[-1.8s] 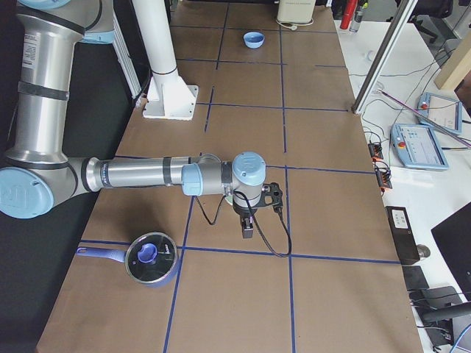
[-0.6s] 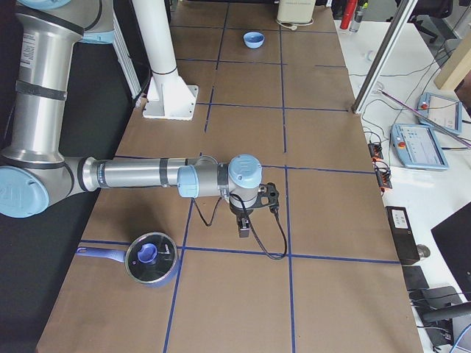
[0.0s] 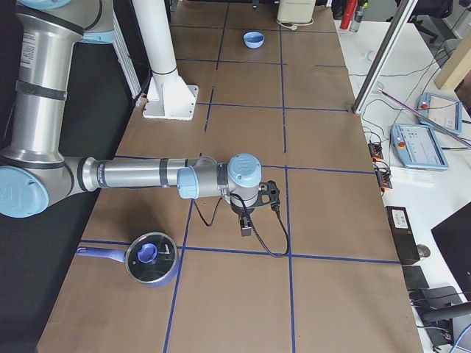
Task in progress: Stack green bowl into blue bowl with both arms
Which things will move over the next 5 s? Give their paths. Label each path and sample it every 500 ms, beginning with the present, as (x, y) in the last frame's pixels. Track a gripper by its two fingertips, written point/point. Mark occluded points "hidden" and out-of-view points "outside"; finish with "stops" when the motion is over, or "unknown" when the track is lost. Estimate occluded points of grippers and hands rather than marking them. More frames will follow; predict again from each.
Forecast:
blue bowl: (254, 40) (254, 40) (254, 50) (253, 66) (253, 83) (250, 97) (248, 101) stops
robot's left gripper: (255, 7)/(253, 13) (252, 23)/(252, 29) (250, 34)/(249, 39) (255, 46)/(255, 46) (253, 78)/(253, 78) (245, 97)/(245, 97) (245, 98)/(245, 98) (245, 96)/(245, 97) (246, 90)/(247, 95) (246, 86)/(248, 91) (246, 85)/(248, 91)
robot's right gripper: (240, 207)/(244, 231) (241, 206)/(245, 230) (242, 205)/(246, 229) (242, 205)/(246, 229) (243, 203)/(248, 226) (244, 202)/(250, 226) (244, 202)/(250, 225) (243, 201)/(249, 224) (243, 196)/(248, 219) (243, 195)/(246, 216) (242, 197)/(242, 216)

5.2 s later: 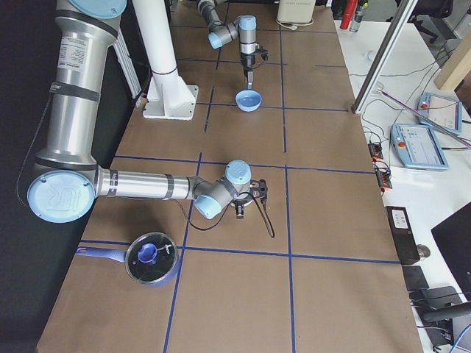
green bowl: (238, 196) (250, 159) (257, 128) (255, 115) (252, 101) (251, 95) stops
robot's left gripper: (246, 84)/(249, 90) (250, 76)/(253, 80) (258, 57)/(262, 60) (260, 54)/(264, 56) (260, 54)/(264, 56) (260, 54)/(264, 56) (258, 54)/(261, 57) (264, 47)/(264, 53) (272, 18)/(269, 26) outside/(268, 3) outside
robot's right gripper: (239, 199)/(240, 215) (246, 189)/(246, 190) (256, 125)/(256, 126) (254, 98)/(254, 99) (250, 97)/(250, 98) (248, 95)/(245, 105) (262, 101)/(256, 118) (274, 147)/(272, 166) (281, 208)/(286, 232) (276, 240)/(280, 267) (274, 240)/(278, 267)

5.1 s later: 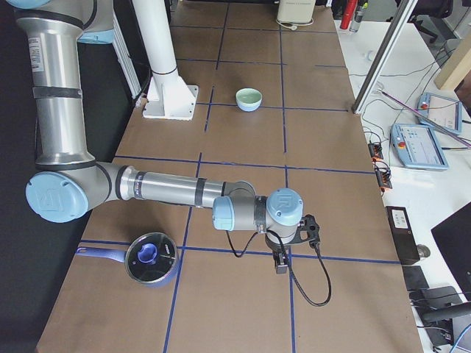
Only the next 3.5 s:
robot's right gripper: (274, 239)/(278, 267) (272, 236)/(277, 263) (271, 232)/(276, 258) (272, 227)/(276, 252) (273, 219)/(277, 244) (273, 216)/(277, 241) (271, 217)/(274, 242) (269, 218)/(272, 243)

